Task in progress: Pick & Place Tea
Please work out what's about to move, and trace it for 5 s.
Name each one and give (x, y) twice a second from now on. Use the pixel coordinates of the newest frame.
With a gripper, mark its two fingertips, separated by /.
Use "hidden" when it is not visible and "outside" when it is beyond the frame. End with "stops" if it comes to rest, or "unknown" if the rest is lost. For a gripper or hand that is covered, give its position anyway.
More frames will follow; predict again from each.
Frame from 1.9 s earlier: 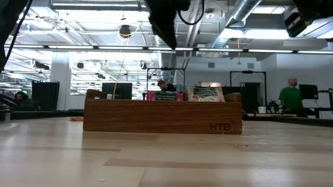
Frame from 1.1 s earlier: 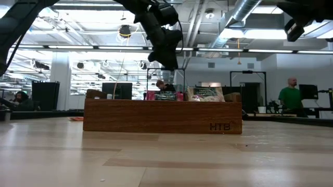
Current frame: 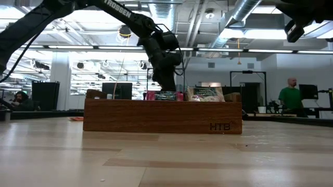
robot's left gripper: (172, 92)/(175, 90) (170, 106)/(175, 104) (169, 114)/(172, 115) (168, 116)/(171, 117) (169, 116)/(172, 116) (170, 116)/(171, 116) (170, 116)/(171, 116) (168, 115)/(168, 116) (168, 115)/(169, 116) (168, 116)/(169, 117) (174, 106)/(177, 105)

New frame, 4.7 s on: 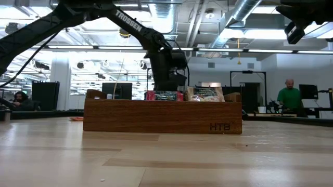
robot's left gripper: (168, 112)/(170, 113) (172, 109)/(175, 107) (169, 119)/(172, 120) (168, 119)/(169, 120) (165, 118)/(165, 118) (165, 115)/(165, 115) (163, 114)/(163, 114) (167, 103)/(167, 103) (168, 90)/(168, 90) (166, 63)/(166, 63) (165, 39)/(165, 39)

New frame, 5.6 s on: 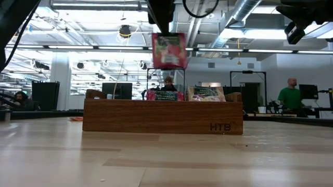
pink strawberry tea packet: (170, 50) (173, 69) (165, 86) (166, 91) (166, 97) (165, 104) (165, 109) stops
robot's left gripper: (165, 35)/(165, 35) (166, 53)/(166, 53) (161, 68)/(161, 68) (166, 70)/(166, 70) (168, 77)/(168, 77) (168, 79)/(168, 79) (165, 79)/(166, 78) (169, 74)/(170, 74) (183, 77)/(185, 74) (182, 79)/(184, 75) (178, 96)/(182, 92)

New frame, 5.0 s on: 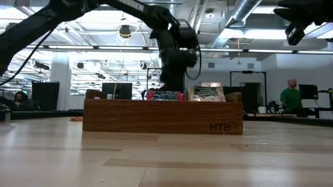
robot's left gripper: (178, 96)/(182, 92) (169, 110)/(172, 107) (167, 118)/(171, 116) (167, 119)/(170, 118) (167, 117)/(170, 116) (167, 117)/(170, 115) (168, 120)/(170, 120) (167, 120)/(168, 120) (168, 117)/(168, 117) (170, 103)/(170, 103) (170, 72)/(170, 72)

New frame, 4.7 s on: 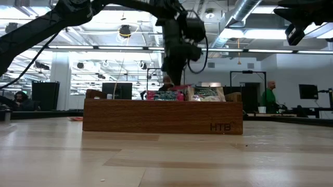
pink strawberry tea packet: (179, 87) (174, 79) (169, 71) (164, 63) (165, 73) (165, 83) (165, 88) (166, 91) (166, 90) (166, 90) (165, 98)
robot's left gripper: (176, 89)/(176, 89) (171, 62)/(171, 62) (170, 48)/(170, 48) (159, 59)/(159, 59) (160, 74)/(160, 74) (161, 79)/(161, 79) (161, 80)/(161, 80) stops
robot's right gripper: (277, 6)/(274, 12) (277, 6)/(274, 12) (277, 7)/(274, 12) (277, 7)/(274, 12) (277, 7)/(274, 12) (277, 15)/(274, 20) stops

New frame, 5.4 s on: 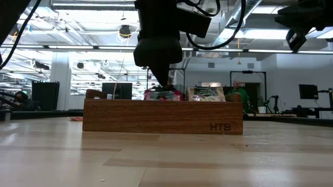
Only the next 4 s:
robot's left gripper: (162, 81)/(162, 85) (171, 39)/(173, 40) (142, 30)/(144, 32) (111, 56)/(114, 55) (100, 61)/(103, 59) (100, 63)/(103, 61) (102, 70)/(105, 68) stops
robot's right gripper: (277, 15)/(274, 20) (277, 15)/(274, 20) (277, 13)/(274, 18) (256, 20)/(255, 24) (214, 53)/(214, 55) (203, 84)/(205, 88) (202, 106)/(205, 108) (205, 120)/(207, 121) (202, 120)/(204, 121)

